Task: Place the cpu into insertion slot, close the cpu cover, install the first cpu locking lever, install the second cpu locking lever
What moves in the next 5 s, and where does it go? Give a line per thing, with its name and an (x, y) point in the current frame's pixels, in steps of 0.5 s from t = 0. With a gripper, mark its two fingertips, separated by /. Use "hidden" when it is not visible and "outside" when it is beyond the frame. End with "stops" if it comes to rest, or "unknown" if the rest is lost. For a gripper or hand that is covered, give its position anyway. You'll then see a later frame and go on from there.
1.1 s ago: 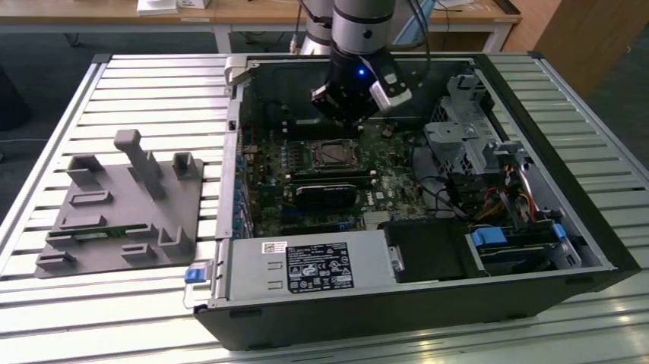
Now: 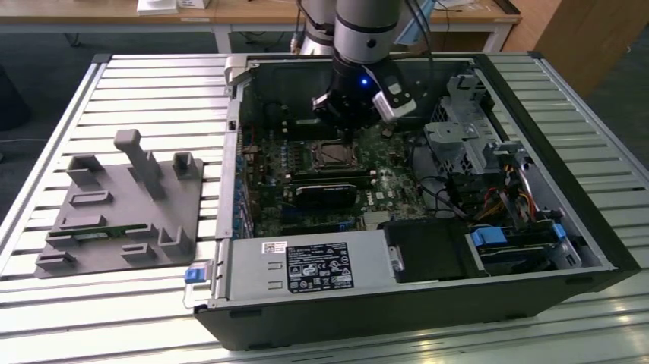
gripper: (346, 149)/(346, 149) (346, 154)/(345, 154) (346, 159)/(346, 159) (346, 161)/(346, 161) (344, 162)/(344, 162) stops

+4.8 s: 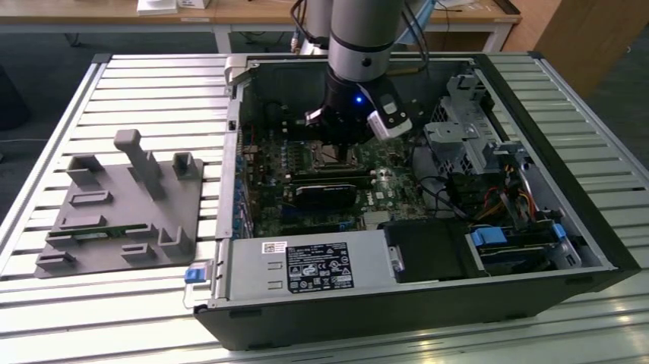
gripper: (340, 163)/(340, 163) (339, 164)/(339, 164) (339, 165)/(339, 165) (338, 166)/(338, 166) (337, 166)/(337, 166) (335, 167)/(335, 167) (334, 167)/(333, 167) (332, 168)/(332, 168) stops

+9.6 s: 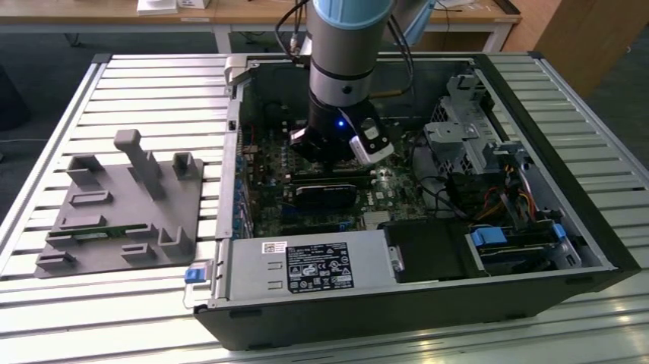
gripper: (327, 179)/(326, 179) (327, 177)/(326, 177) (327, 173)/(327, 173) (328, 169)/(327, 169) (328, 166)/(328, 166) (331, 162)/(331, 162) (330, 165)/(330, 165) (325, 166)/(324, 166) stops

